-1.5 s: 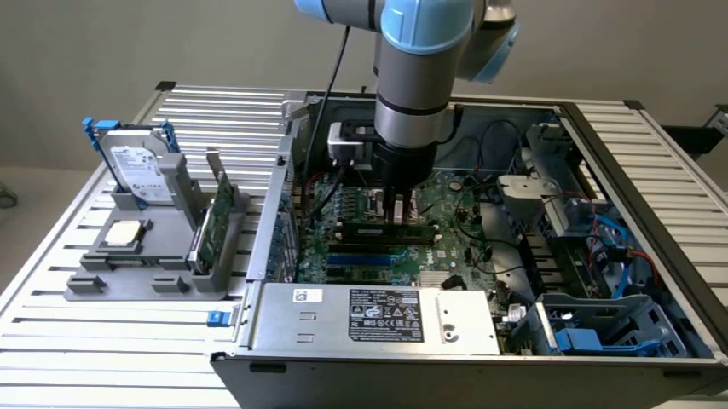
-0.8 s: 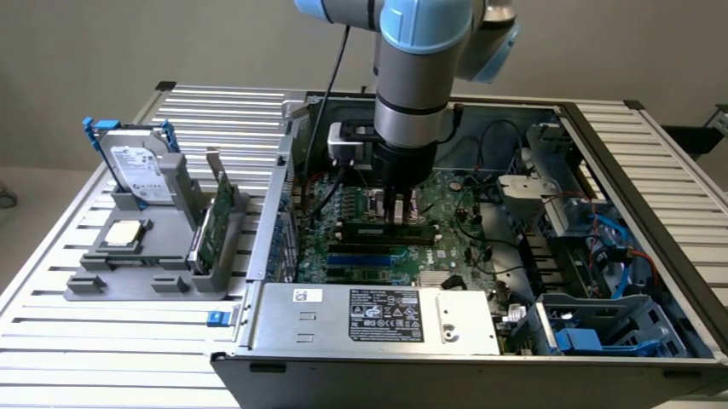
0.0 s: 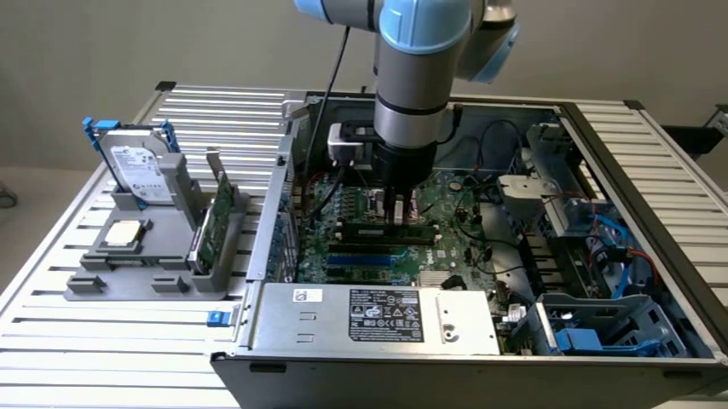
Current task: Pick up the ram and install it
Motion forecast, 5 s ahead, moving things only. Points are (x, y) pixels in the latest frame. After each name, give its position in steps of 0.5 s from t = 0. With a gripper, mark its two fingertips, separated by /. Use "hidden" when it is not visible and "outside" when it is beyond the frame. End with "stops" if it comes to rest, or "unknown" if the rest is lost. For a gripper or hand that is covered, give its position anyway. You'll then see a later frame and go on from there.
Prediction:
gripper: (391, 231)/(391, 234) (391, 232)/(391, 234) (391, 233)/(391, 235) (391, 232)/(391, 235) (391, 224)/(391, 237) (392, 217)/(392, 233) (393, 208)/(393, 224) (393, 211)/(393, 219) stops

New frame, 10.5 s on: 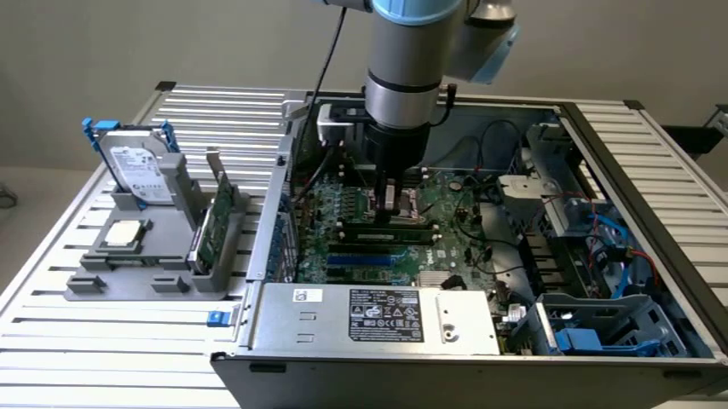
gripper: (382, 221)/(382, 221) (387, 212)/(387, 212) (397, 206)/(397, 206) stops

